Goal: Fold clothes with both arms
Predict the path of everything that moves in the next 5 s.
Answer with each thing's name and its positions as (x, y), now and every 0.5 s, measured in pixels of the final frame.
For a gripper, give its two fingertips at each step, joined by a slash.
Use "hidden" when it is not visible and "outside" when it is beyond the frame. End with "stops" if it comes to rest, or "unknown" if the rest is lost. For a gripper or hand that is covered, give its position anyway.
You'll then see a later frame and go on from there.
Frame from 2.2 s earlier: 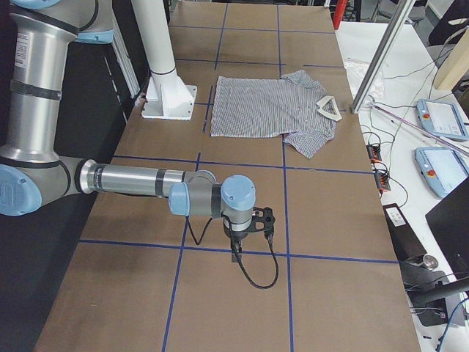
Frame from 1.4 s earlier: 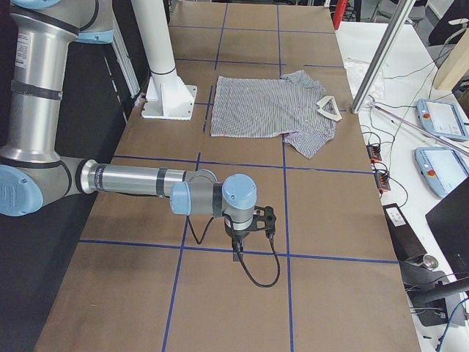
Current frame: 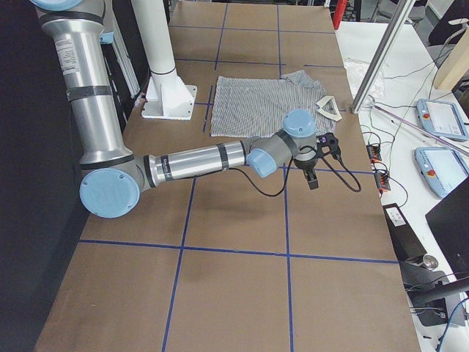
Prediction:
robot's right gripper: (305, 165)/(313, 185) (313, 133)/(316, 150) (315, 143)/(316, 154) (310, 150)/(310, 158) (309, 150)/(310, 157) (309, 151)/(310, 159) (308, 153)/(309, 160) (310, 154)/(310, 154) (313, 135)/(313, 135) (309, 113)/(309, 113) (306, 107)/(306, 107)

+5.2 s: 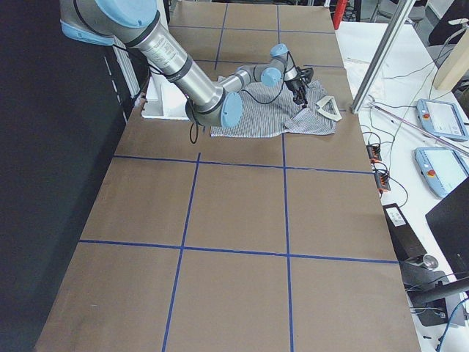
robot's left gripper: outside outside outside/(292, 4) (301, 22)/(295, 28) (300, 48)/(299, 52) (305, 64)/(305, 68) (302, 70)/(303, 74) stops
robot's right gripper: (306, 105)/(305, 108) (310, 98)/(309, 107) (318, 99)/(319, 110) (324, 113)/(330, 127) (326, 138)/(335, 154) (324, 144)/(334, 160) stops

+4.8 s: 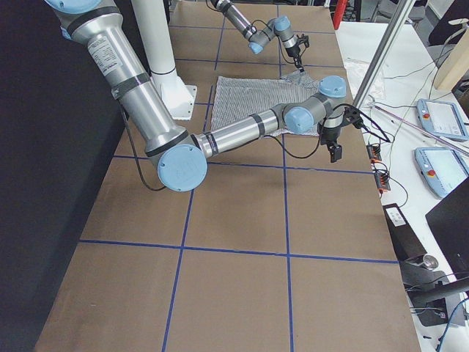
robot's left gripper: (302, 73)/(302, 74) (306, 75)/(306, 75) (306, 87)/(306, 87) (305, 89)/(305, 91) (295, 79)/(295, 87) (275, 69)/(272, 75) (250, 66)/(246, 71) (227, 72)/(225, 77) (221, 76)/(220, 80) stops
robot's right gripper: (323, 145)/(333, 161) (323, 145)/(333, 161) (323, 145)/(333, 161) (323, 145)/(333, 161) (315, 130)/(321, 146) (273, 112)/(273, 128) (236, 113)/(231, 127) (229, 113)/(225, 127) stops

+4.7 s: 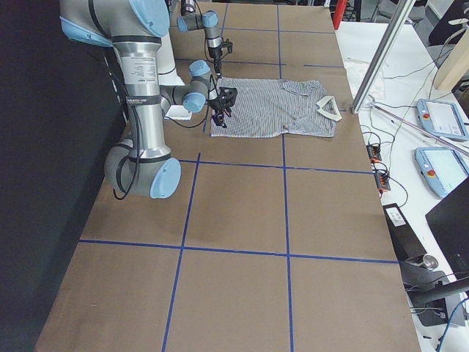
striped polo shirt: (273, 109) (273, 109) (273, 109) (273, 109) (273, 109) (273, 108) (273, 108) (272, 107) (260, 103) (257, 102) (266, 105)
robot's left gripper: (221, 77)/(220, 80) (221, 78)/(220, 81) (220, 80)/(220, 80) (220, 80)/(220, 80) (220, 80)/(220, 80) (220, 80)/(220, 80) (220, 80)/(220, 80) (220, 80)/(220, 80) (211, 57)/(211, 57) (217, 40)/(217, 40) (247, 41)/(247, 41)
robot's right gripper: (230, 113)/(225, 127) (230, 113)/(225, 127) (230, 114)/(225, 128) (225, 115)/(221, 128) (220, 127)/(217, 136) (218, 130)/(215, 138) (217, 131)/(215, 135) (216, 128)/(216, 128) (206, 102)/(205, 103) (205, 90)/(205, 90) (236, 91)/(236, 91)

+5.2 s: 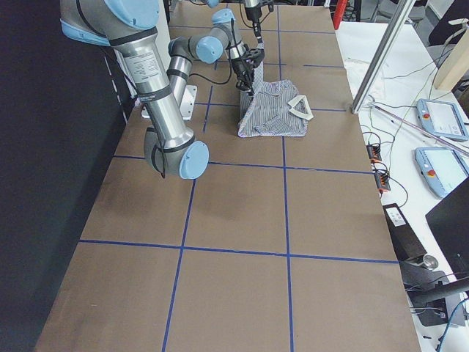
striped polo shirt: (270, 106) (272, 108) (274, 109) (275, 110) (275, 110) (276, 110) (276, 110) (276, 110) (275, 110) (275, 110) (285, 103)
robot's left gripper: (259, 44)/(259, 44) (279, 55)/(279, 55) (290, 67)/(290, 68) (292, 74)/(292, 75) (290, 69)/(289, 75) (277, 62)/(274, 70) (254, 76)/(253, 81) (248, 83)/(248, 85) (247, 84)/(247, 84) (256, 79)/(256, 79) (281, 69)/(281, 69)
robot's right gripper: (250, 95)/(250, 95) (278, 107)/(278, 107) (291, 121)/(291, 121) (292, 134)/(292, 134) (294, 126)/(292, 134) (292, 119)/(292, 132) stops

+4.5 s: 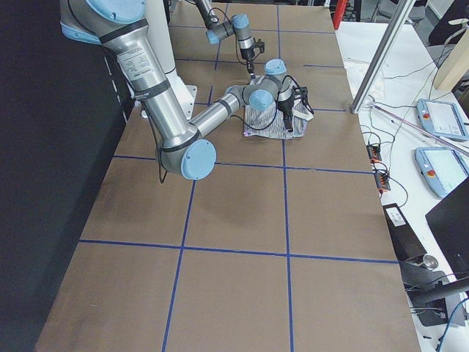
striped polo shirt: (275, 110) (286, 102) (297, 95) (296, 94) (296, 93) (296, 93) (296, 93) (296, 93) (296, 95) (295, 97) (291, 103)
robot's left gripper: (258, 78)/(258, 78) (284, 68)/(284, 68) (310, 69)/(310, 69) (313, 62)/(312, 65) (308, 55)/(306, 63) stops
robot's right gripper: (291, 118)/(291, 131) (291, 118)/(291, 132) (291, 118)/(291, 131) (289, 112)/(286, 125) (293, 102)/(289, 112) (300, 106)/(297, 113) (299, 109)/(296, 116) (298, 111)/(294, 117) (297, 114)/(296, 115) (293, 113)/(293, 113) (276, 121)/(275, 122)

